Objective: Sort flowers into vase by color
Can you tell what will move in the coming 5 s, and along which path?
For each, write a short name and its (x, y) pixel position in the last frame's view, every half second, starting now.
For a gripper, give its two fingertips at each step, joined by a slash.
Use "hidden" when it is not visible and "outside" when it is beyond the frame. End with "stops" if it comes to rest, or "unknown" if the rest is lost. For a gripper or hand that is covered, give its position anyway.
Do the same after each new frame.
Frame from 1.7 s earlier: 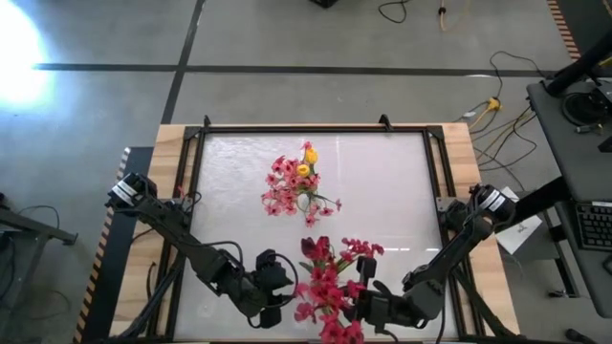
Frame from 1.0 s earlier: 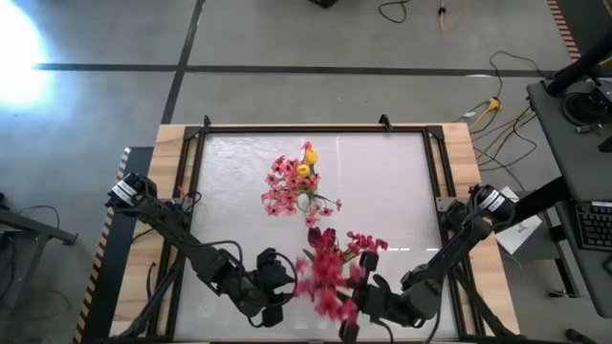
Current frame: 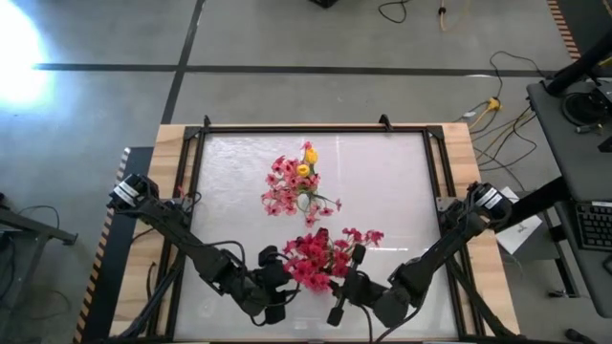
red blossom sprig: (312, 268) (309, 270) (307, 273) (313, 277) (319, 280) (330, 276) (339, 262) (344, 266) (349, 270) stops
pink vase with red flowers: (332, 259) (330, 258) (328, 258) (324, 260) (319, 262) (336, 260) (344, 249) (350, 253) (355, 256) stops
robot's left gripper: (298, 278)/(300, 290) (290, 267)/(292, 279) (282, 258)/(284, 270) (265, 247)/(267, 259) (256, 236)/(258, 247) (252, 228)/(253, 238) stops
robot's right gripper: (313, 269)/(314, 268) (315, 270)/(315, 269) (316, 277)/(316, 275) (317, 294)/(318, 280) (326, 311)/(326, 293) (351, 310)/(348, 294) (335, 291)/(335, 277) (335, 282)/(335, 278) (341, 299)/(341, 294) (343, 310)/(342, 305) (348, 305)/(347, 301)

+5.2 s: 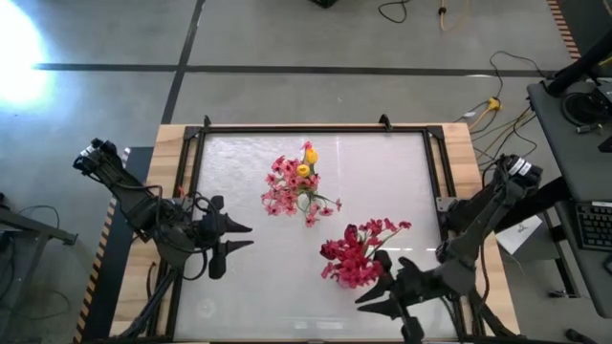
robot's left gripper: (252, 231)/(253, 241) (252, 234)/(253, 243) (254, 235)/(254, 245) (252, 237)/(252, 244) (251, 203)/(251, 207) (251, 193)/(252, 198) (245, 193)/(246, 197) (235, 178)/(237, 182) (232, 179)/(234, 183) (239, 197)/(239, 201) (239, 189)/(240, 193)
robot's right gripper: (357, 308)/(355, 304) (385, 292)/(383, 287) (365, 254)/(364, 252) (361, 188)/(361, 188) (389, 169)/(389, 169) (379, 189)/(379, 189) (389, 195)/(389, 195) (395, 180)/(395, 180) (389, 190)/(389, 190) (386, 194)/(386, 194) (386, 194)/(386, 194)

